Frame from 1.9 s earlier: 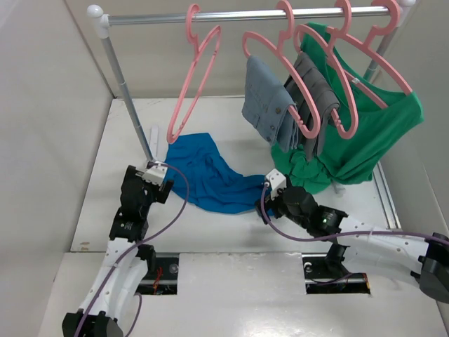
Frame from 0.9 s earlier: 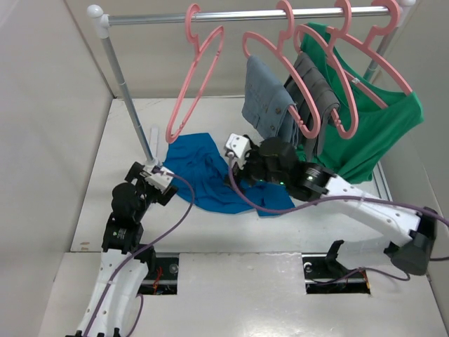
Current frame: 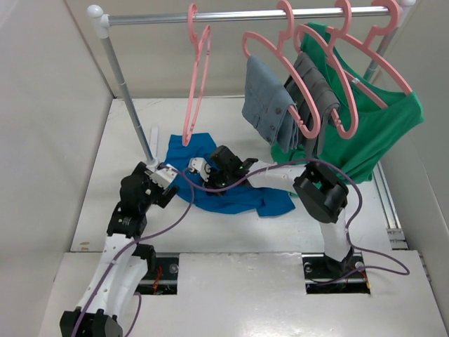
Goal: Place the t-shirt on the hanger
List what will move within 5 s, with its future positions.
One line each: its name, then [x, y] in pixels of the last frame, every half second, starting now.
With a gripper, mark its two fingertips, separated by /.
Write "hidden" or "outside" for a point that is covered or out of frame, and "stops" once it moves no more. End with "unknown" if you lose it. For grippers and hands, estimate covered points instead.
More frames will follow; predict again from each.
robot's left gripper: [144, 172]/[166, 187] [166, 165]/[180, 182] [189, 157]/[199, 178] [192, 183]/[192, 184] [179, 201]/[179, 203] [186, 191]/[188, 208] [196, 189]/[200, 199] [189, 196]/[190, 197] [188, 190]/[189, 191] stops
robot's right gripper: [207, 194]/[207, 194] [224, 201]/[226, 182] [232, 187]/[237, 175] [242, 184]/[242, 184] [242, 204]/[242, 204] [239, 203]/[242, 195] [240, 202]/[243, 194] [241, 191]/[244, 182] [245, 193]/[249, 171] [241, 172]/[245, 143] [214, 64]/[236, 37]

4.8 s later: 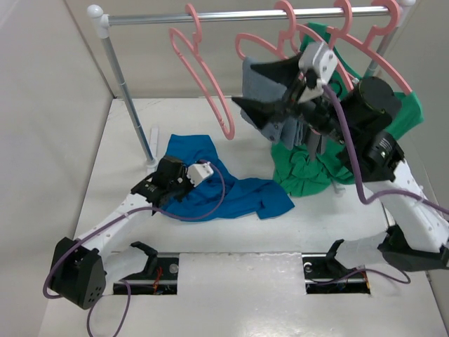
pink plastic hanger: [201, 79] [198, 64] [190, 55] [188, 73] [201, 104] [243, 158] [259, 191] [248, 197] [236, 190] [228, 184] [227, 188]
robot's left gripper: [188, 186]/[188, 187] [187, 187]/[188, 188] [187, 187]/[188, 188] [187, 188]/[188, 189] [186, 190]/[187, 191] [190, 186]/[190, 187] [190, 174]/[191, 175] [193, 176]/[194, 177] [199, 167]/[199, 168] [208, 175]/[209, 178] [192, 158]/[200, 182]
robot's right gripper: [232, 94]/[250, 64] [190, 69]/[211, 51] [204, 75]/[205, 74] [206, 75]/[208, 73] [227, 126]/[228, 124] [261, 167]/[262, 166] [274, 199]/[275, 197] [262, 200]/[262, 199] [252, 202]/[253, 201] [244, 186]/[244, 184] [243, 190]/[243, 188]

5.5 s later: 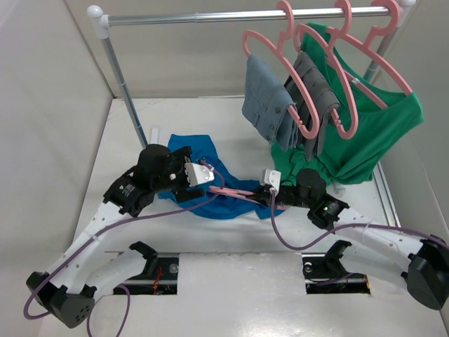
pink plastic hanger: [228, 192] [230, 193] [224, 181] [220, 183] [218, 186] [217, 176] [218, 177] [218, 179] [217, 180] [222, 184] [225, 188]
robot's left gripper: [190, 160]/[198, 187] [203, 187]/[203, 196] [197, 182]/[200, 190] [192, 184]/[195, 192] [190, 185]/[194, 193] [188, 181]/[193, 189] [190, 182]/[195, 189] [192, 185]/[196, 192] [190, 188]/[194, 195] [193, 187]/[197, 195] [192, 190]/[194, 199]
robot's right gripper: [245, 195]/[245, 193] [247, 194]/[247, 193] [232, 184]/[239, 161] [235, 185]/[250, 163] [236, 198]/[250, 176] [242, 198]/[251, 185] [234, 196]/[247, 186] [232, 192]/[241, 189] [237, 188]/[237, 188] [276, 190]/[276, 190] [289, 186]/[289, 186]

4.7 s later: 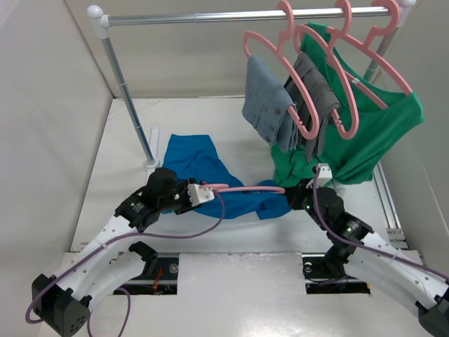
blue t-shirt: [217, 183] [218, 183] [219, 183] [222, 191] [222, 192] [221, 190] [227, 192] [231, 193] [235, 190] [223, 162] [205, 112]
pink plastic hanger: [224, 189] [226, 187] [225, 185] [224, 205] [224, 206] [224, 200] [231, 201] [242, 198] [241, 181] [218, 138] [209, 75]
robot's left gripper: [193, 191]/[195, 199] [190, 191]/[192, 199] [192, 185]/[194, 194] [195, 189]/[196, 198] [198, 192]/[198, 201] [198, 192]/[198, 201] [206, 187]/[205, 196] [189, 163]/[197, 190] [185, 167]/[195, 197] [168, 161]/[189, 188] [164, 168]/[187, 192]
robot's right gripper: [286, 188]/[286, 188] [280, 183]/[280, 183] [245, 183]/[247, 179] [235, 191]/[241, 169] [231, 215]/[231, 195] [226, 203]/[226, 203] [239, 205]/[240, 204] [245, 205]/[245, 203] [245, 185]/[246, 184] [222, 142]/[224, 141] [208, 79]/[210, 78]

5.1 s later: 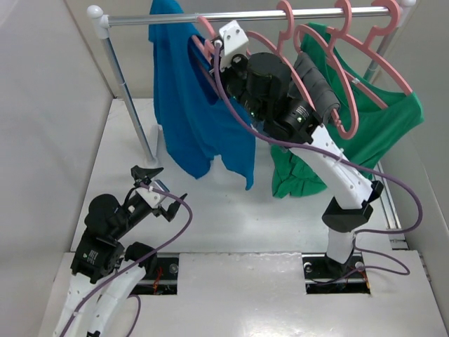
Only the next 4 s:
blue t-shirt: [201, 100] [202, 86] [209, 88] [218, 109] [218, 121] [214, 127] [213, 127] [218, 121] [222, 118]
pink plastic hanger: [207, 60] [207, 46] [209, 51] [219, 74] [217, 79] [216, 79] [215, 79] [217, 79] [220, 77]
robot's left gripper: [164, 168]/[187, 192] [165, 170]/[188, 194] [164, 171]/[187, 195] [165, 172]/[187, 195] [166, 172]/[188, 196] [165, 172]/[188, 195] [157, 174]/[180, 194] [140, 181]/[166, 193] [139, 180]/[166, 193]
robot's right gripper: [212, 66]/[213, 65] [209, 51]/[211, 51] [193, 64]/[215, 51] [208, 90]/[233, 68] [222, 110]/[245, 78] [227, 171]/[238, 138] [242, 211]/[252, 186] [256, 213]/[273, 198] [256, 206]/[274, 192]

